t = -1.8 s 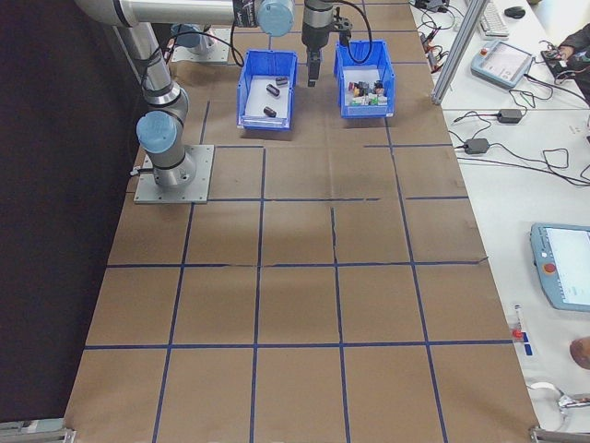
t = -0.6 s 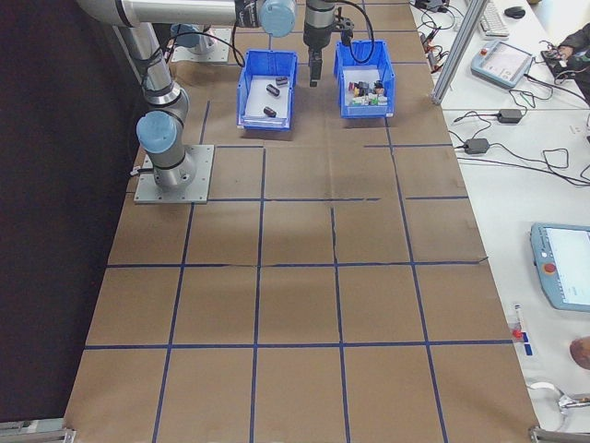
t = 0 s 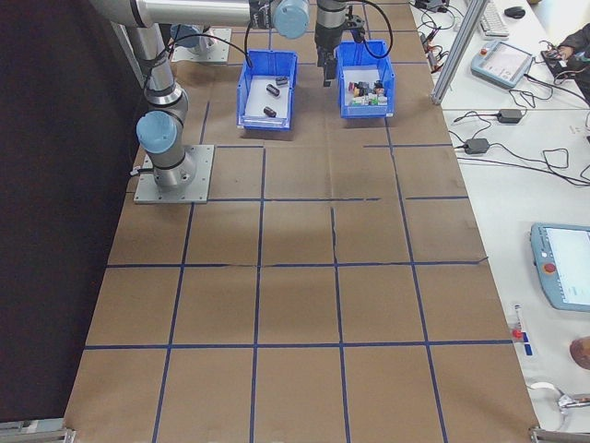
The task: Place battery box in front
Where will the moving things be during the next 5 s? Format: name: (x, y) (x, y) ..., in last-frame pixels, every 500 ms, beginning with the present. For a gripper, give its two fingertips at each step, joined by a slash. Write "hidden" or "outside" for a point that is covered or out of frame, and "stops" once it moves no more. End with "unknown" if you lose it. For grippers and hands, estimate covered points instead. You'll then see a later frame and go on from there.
blue bin with black batteries: (267, 90) (267, 90) (267, 90) (267, 90) (267, 90) (267, 90) (267, 90) (267, 89) (267, 84) (276, 77) (302, 66)
blue bin with colorful buttons: (364, 80) (364, 80) (364, 80) (364, 80) (364, 80) (364, 80) (363, 80) (367, 81) (383, 86) (386, 97) (369, 118)
right gripper: (327, 87)/(324, 76) (346, 73)/(328, 60) (358, 53)/(334, 46) (360, 42)/(334, 40) (353, 45)/(327, 45) (349, 58)/(325, 58) (344, 66)/(329, 66) (345, 67)/(340, 67) (359, 70)/(353, 70) (360, 79)/(354, 79) (341, 99)/(335, 99)
left gripper: outside outside outside outside (229, 49)/(254, 49) (229, 63)/(254, 63) (230, 74)/(254, 73) (233, 77)/(253, 76) (237, 69)/(248, 69) (250, 60)/(255, 60) (277, 49)/(282, 49)

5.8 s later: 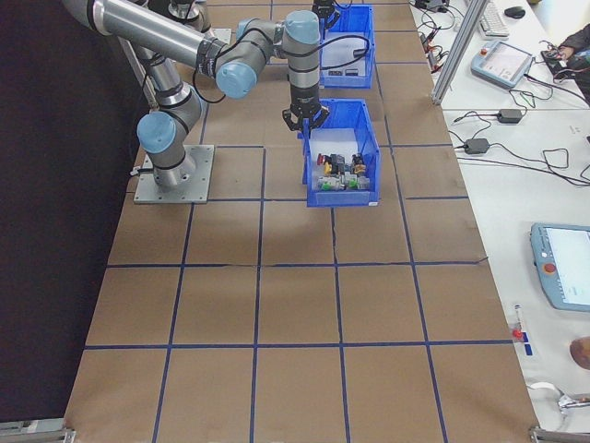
blue bin with black batteries: (347, 47) (360, 61) (373, 75) (373, 82) (370, 86) (366, 91) stops
blue bin with colorful buttons: (340, 153) (335, 153) (330, 153) (320, 152) (309, 152) (298, 151) (289, 139) (282, 124) (276, 110) (280, 100) (280, 99)
right gripper: (309, 132)/(303, 132) (304, 132)/(299, 132) (300, 132)/(294, 132) (291, 131)/(285, 131) (281, 130)/(275, 130) (270, 129)/(265, 129) (263, 118)/(257, 118) (256, 104)/(250, 104) (252, 90)/(246, 90) (256, 82)/(251, 82) (257, 82)/(251, 82)
left gripper: (322, 30)/(327, 30) (334, 44)/(340, 44) (347, 59)/(352, 59) (345, 52)/(356, 52) (340, 38)/(357, 38) (335, 24)/(358, 24) outside outside outside outside outside

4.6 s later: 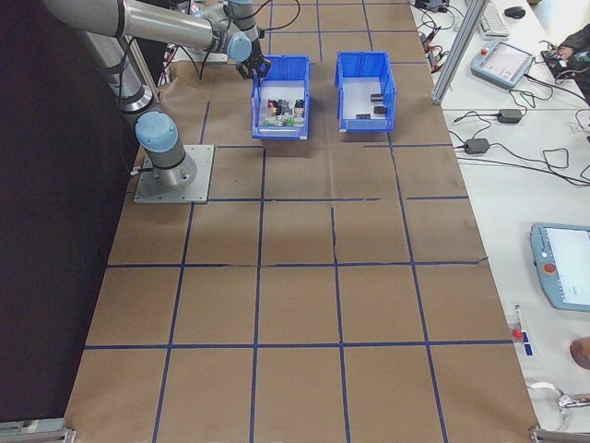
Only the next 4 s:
right gripper: (257, 80)/(252, 80) (257, 82)/(251, 82) (261, 82)/(253, 82) (274, 76)/(259, 74) (287, 70)/(265, 67) (298, 73)/(279, 67) (307, 82)/(298, 74) (316, 91)/(317, 81) (314, 91)/(315, 81)

